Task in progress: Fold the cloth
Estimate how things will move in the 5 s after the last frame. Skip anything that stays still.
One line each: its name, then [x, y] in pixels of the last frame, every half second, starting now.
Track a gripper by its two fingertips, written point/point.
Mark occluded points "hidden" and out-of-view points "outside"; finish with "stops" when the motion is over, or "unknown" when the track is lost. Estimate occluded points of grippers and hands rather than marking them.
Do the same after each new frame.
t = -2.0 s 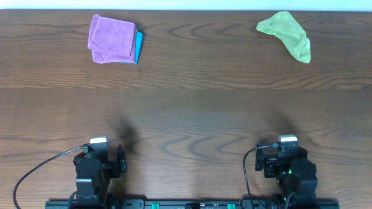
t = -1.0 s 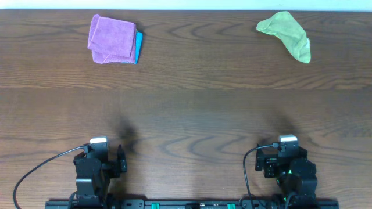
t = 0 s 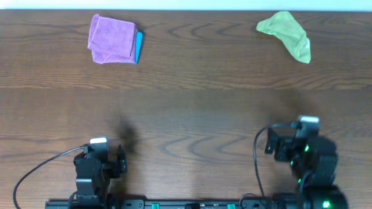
green cloth: [289, 35] [289, 35] [289, 35] [289, 35] [289, 35] [289, 35] [289, 35] [288, 35] [287, 35] [278, 64] [246, 84]
robot's right gripper: [270, 127]/[302, 130] [287, 72]/[321, 80] [301, 46]/[330, 56] [301, 25]/[329, 35] [292, 32]/[315, 42] [287, 42]/[306, 52] [292, 43]/[301, 48] [294, 43]/[300, 46] [293, 50]/[293, 50] [284, 51]/[284, 51] [246, 75]/[246, 75]

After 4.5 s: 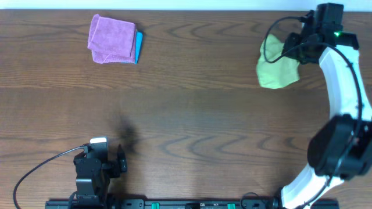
green cloth: [278, 64] [246, 84] [229, 86] [215, 75] [211, 72] [211, 72] [211, 72] [211, 72] [208, 77] [206, 76] [204, 65]
robot's left gripper: [90, 149]/[120, 146] [90, 149]/[120, 147] [90, 149]/[119, 147] [90, 149]/[119, 146] [90, 149]/[119, 146] [90, 149]/[120, 146] [90, 149]/[120, 146] [90, 149]/[120, 146] [90, 149]/[120, 146] [98, 146]/[127, 146] [113, 144]/[140, 148]
robot's right gripper: [284, 51]/[284, 51] [246, 75]/[246, 75] [234, 66]/[234, 66] [208, 65]/[235, 58] [208, 81]/[232, 72] [199, 95]/[218, 85] [201, 100]/[216, 90] [203, 100]/[215, 93] [205, 100]/[205, 100] [151, 101]/[151, 101] [155, 68]/[155, 68]

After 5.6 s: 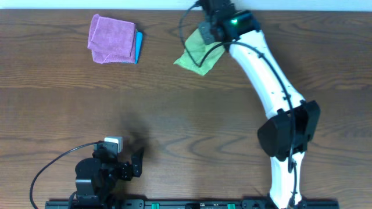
green cloth: [202, 52] [214, 58] [224, 64] stops
robot's left gripper: [117, 144]/[143, 149] [121, 143]/[143, 141] [123, 135]/[145, 127] [158, 95]/[180, 91] [173, 74]/[189, 64] [196, 60]/[212, 50] [192, 62]/[208, 51] [194, 65]/[211, 54] [195, 61]/[210, 50] [200, 63]/[214, 51] [201, 61]/[214, 51]
robot's right gripper: [219, 26]/[219, 26] [255, 47]/[259, 46] [264, 60]/[271, 60] [257, 62]/[262, 63] [253, 64]/[258, 65] [251, 63]/[254, 63] stops

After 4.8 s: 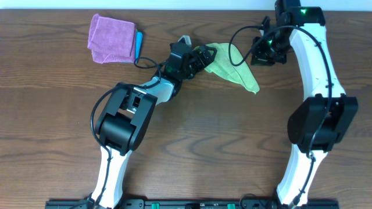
green cloth: [224, 64] [225, 64] [221, 63] [208, 65] [193, 72] [191, 75] [191, 75] [190, 74] [189, 75] [192, 71] [200, 62]
robot's left gripper: [202, 61]/[215, 50] [205, 60]/[213, 53] [209, 53]/[209, 53] [198, 40]/[198, 40] [196, 50]/[196, 50] [188, 55]/[189, 55] [187, 57]/[188, 57] [187, 57]/[187, 57] [185, 56]/[185, 56] [181, 53]/[182, 53] [177, 38]/[178, 37]
robot's right gripper: [252, 63]/[252, 63] [252, 63]/[252, 63] [252, 65]/[252, 65] [248, 73]/[250, 73] [221, 72]/[231, 70] [224, 90]/[233, 88] [219, 86]/[231, 84] [215, 87]/[224, 85] [218, 92]/[220, 92] [224, 84]/[224, 84] [238, 56]/[238, 56]

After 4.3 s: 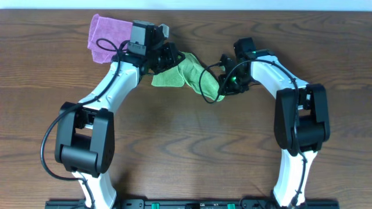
green cloth: [189, 75] [197, 65] [205, 56] [211, 46] [210, 38] [209, 39] [208, 57] [203, 72] [202, 85] [200, 97] [199, 101]
robot's left gripper: [184, 56]/[184, 56] [178, 39]/[178, 38] [176, 34]/[176, 34] [167, 19]/[168, 19] [169, 14]/[169, 14] [174, 31]/[174, 31] [172, 62]/[172, 62] [167, 84]/[168, 84] [163, 101]/[163, 101] [160, 116]/[161, 116] [159, 125]/[159, 124]
robot's right gripper: [220, 93]/[220, 93] [232, 60]/[232, 60] [243, 53]/[243, 53] [246, 30]/[246, 30] [245, 17]/[245, 17] [246, 43]/[246, 43] [246, 70]/[246, 70] [234, 94]/[234, 94] [234, 115]/[234, 115] [233, 130]/[233, 130] [235, 131]/[235, 131]

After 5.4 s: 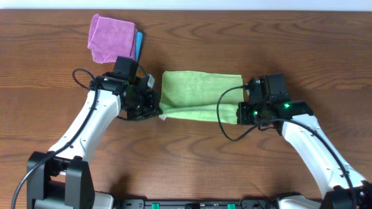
green cloth: [201, 96] [202, 88] [202, 86] stops
robot's left gripper: [162, 110]/[162, 110] [165, 86]/[165, 85] [167, 75]/[167, 75] [166, 75]/[166, 75] [168, 76]/[169, 76] [164, 75]/[170, 73] [158, 75]/[172, 71] [167, 68]/[173, 66] [177, 77]/[177, 77] [171, 77]/[171, 77] [170, 79]/[170, 79]
robot's right gripper: [238, 112]/[238, 112] [241, 94]/[241, 94] [240, 85]/[240, 85] [238, 83]/[238, 83] [238, 80]/[238, 80] [233, 80]/[247, 81] [236, 81]/[253, 83] [244, 87]/[262, 97] [242, 93]/[257, 107] [236, 95]/[248, 109] [235, 93]/[246, 107]

